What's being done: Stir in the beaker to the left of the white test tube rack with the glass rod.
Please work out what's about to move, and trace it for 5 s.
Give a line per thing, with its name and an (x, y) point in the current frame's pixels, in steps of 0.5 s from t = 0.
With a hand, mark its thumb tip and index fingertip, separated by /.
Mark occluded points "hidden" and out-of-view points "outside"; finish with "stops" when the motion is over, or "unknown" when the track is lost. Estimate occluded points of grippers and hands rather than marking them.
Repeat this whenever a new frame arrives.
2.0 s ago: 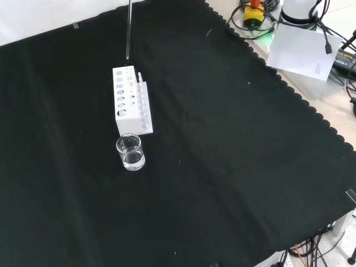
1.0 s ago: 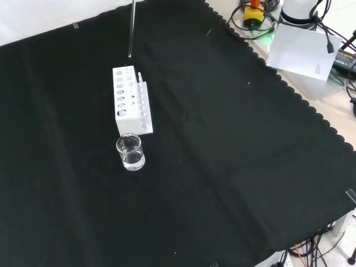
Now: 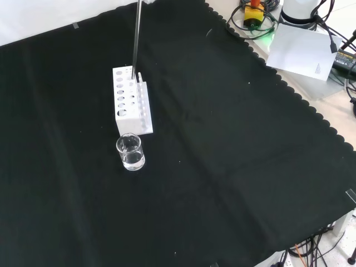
glass stirring rod: (137, 32) (139, 53) (136, 66) (134, 79) (130, 86) (127, 100) (127, 113) (128, 121) (128, 129) (123, 131) (124, 127)
white five-fingered robot hand: (146, 1)/(137, 0) (146, 19)/(138, 16) (143, 31)/(134, 28) (139, 44)/(131, 42) (135, 52)/(126, 50) (131, 68)/(122, 67) (129, 82)/(121, 82) (129, 91)/(121, 93) (130, 101)/(121, 103) (125, 103)/(116, 106) (125, 99)/(117, 102)

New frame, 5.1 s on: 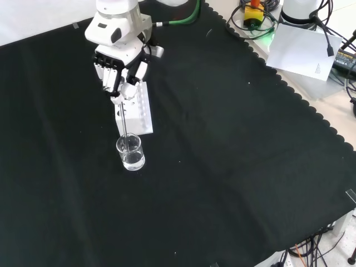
glass stirring rod: (124, 126) (129, 126) (126, 130) (123, 130) (124, 132) (125, 134) (127, 134) (129, 133) (131, 132) (124, 126) (132, 124)
white five-fingered robot hand: (125, 98)/(117, 101) (131, 98)/(123, 101) (128, 103)/(120, 106) (125, 103)/(117, 106) (126, 105)/(118, 108) (127, 107)/(118, 110) (128, 107)/(120, 111) (131, 106)/(122, 109) (133, 105)/(125, 107) (126, 98)/(118, 101) (136, 97)/(127, 100)

